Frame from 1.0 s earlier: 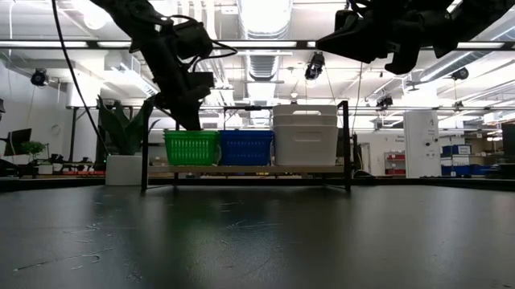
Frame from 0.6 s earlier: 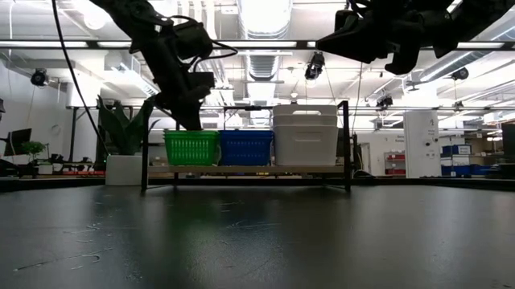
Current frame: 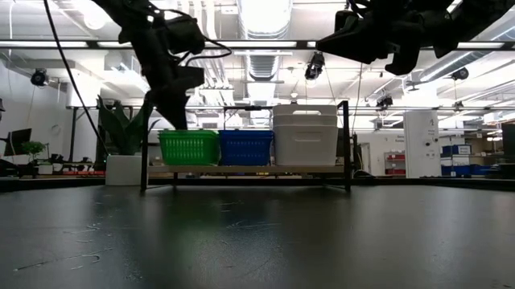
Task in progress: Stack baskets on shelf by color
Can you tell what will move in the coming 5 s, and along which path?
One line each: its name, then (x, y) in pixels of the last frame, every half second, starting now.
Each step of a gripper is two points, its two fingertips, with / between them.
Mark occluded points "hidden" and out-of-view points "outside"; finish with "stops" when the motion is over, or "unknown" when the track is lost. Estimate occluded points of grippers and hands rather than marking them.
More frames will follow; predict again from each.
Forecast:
left gripper: (184, 135)/(188, 132) (202, 122)/(204, 120) (241, 83)/(244, 80) (199, 74)/(197, 85) (156, 64)/(150, 89) (120, 46)/(110, 88) (121, 51)/(111, 93) (122, 60)/(113, 97) (123, 71)/(115, 101) (124, 91)/(118, 100) (122, 120)/(123, 102)
right gripper: (315, 43)/(317, 47) (315, 43)/(317, 47) (315, 43)/(317, 47) (335, 50)/(337, 55) (355, 57)/(357, 62) (373, 59)/(374, 63) (384, 36)/(385, 41) (389, 27)/(389, 32) (398, 17)/(398, 21) stops

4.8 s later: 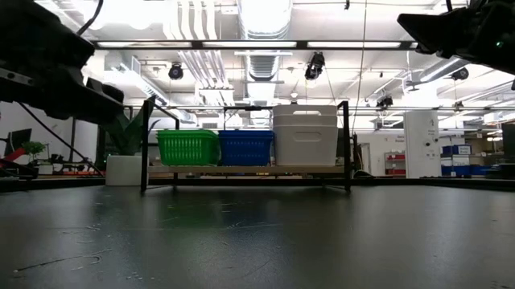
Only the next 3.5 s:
left gripper: (123, 108)/(123, 96) (120, 136)/(124, 112) (112, 161)/(122, 125) (104, 185)/(121, 138) (103, 193)/(122, 143) stops

